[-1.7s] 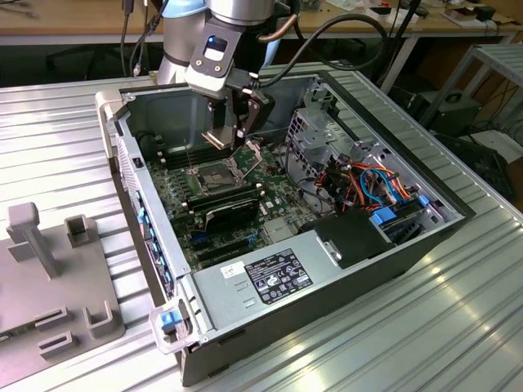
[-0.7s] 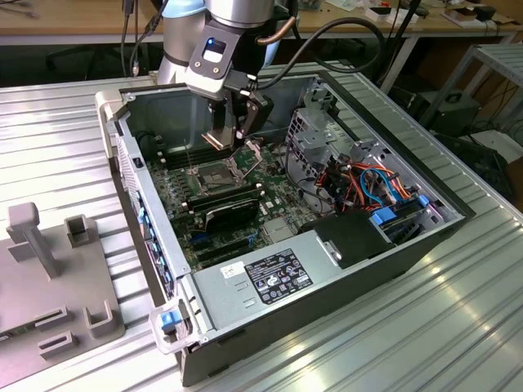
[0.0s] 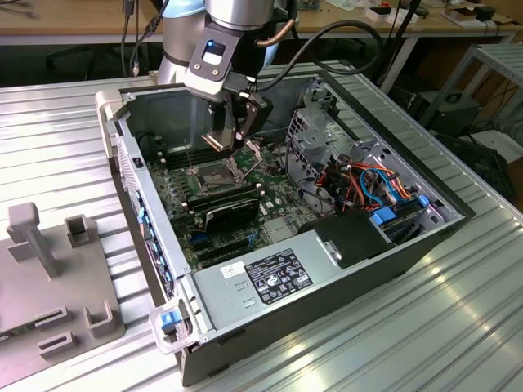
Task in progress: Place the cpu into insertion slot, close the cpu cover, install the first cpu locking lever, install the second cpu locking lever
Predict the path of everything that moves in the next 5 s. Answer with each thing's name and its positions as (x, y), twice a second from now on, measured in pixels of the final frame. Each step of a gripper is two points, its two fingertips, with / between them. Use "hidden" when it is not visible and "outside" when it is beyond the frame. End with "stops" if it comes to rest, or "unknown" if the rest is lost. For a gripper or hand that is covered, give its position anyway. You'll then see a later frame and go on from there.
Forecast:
silver square CPU chip: (220, 139) (223, 142) (226, 145) (228, 148) (228, 149) (227, 149) (225, 149) stops
gripper: (236, 148)/(219, 131) (238, 151)/(222, 134) (242, 154)/(227, 137) (242, 158)/(228, 140) (241, 158)/(228, 141) (239, 159)/(227, 142) (237, 158)/(225, 141) (236, 159)/(224, 142) stops

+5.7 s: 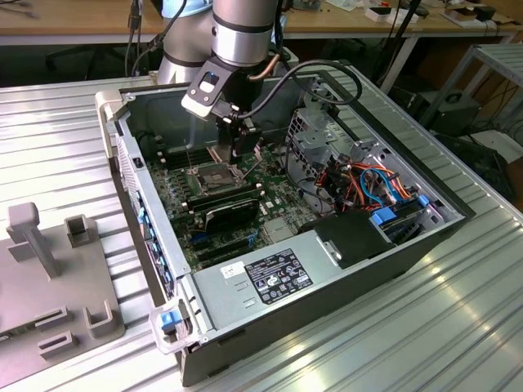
silver square CPU chip: (223, 153) (223, 154) (222, 157) (221, 160) (220, 163) (219, 166) (218, 168) (217, 169) stops
gripper: (235, 162)/(224, 145) (235, 163)/(224, 146) (232, 165)/(223, 148) (232, 168)/(222, 152) (231, 171)/(221, 154) (229, 175)/(220, 158) (228, 177)/(219, 161) (227, 179)/(217, 163) stops

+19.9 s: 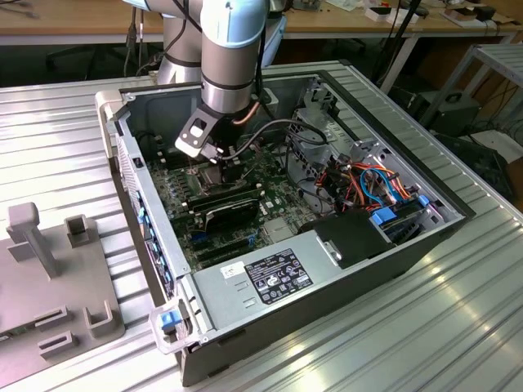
gripper: (225, 183)/(216, 164) (226, 183)/(216, 164) (225, 183)/(216, 164) (226, 182)/(216, 162) (226, 181)/(217, 162) (228, 183)/(218, 164) (228, 182)/(218, 163) (228, 180)/(218, 161) (224, 175)/(220, 168) (221, 170)/(221, 170) (221, 170)/(221, 170)

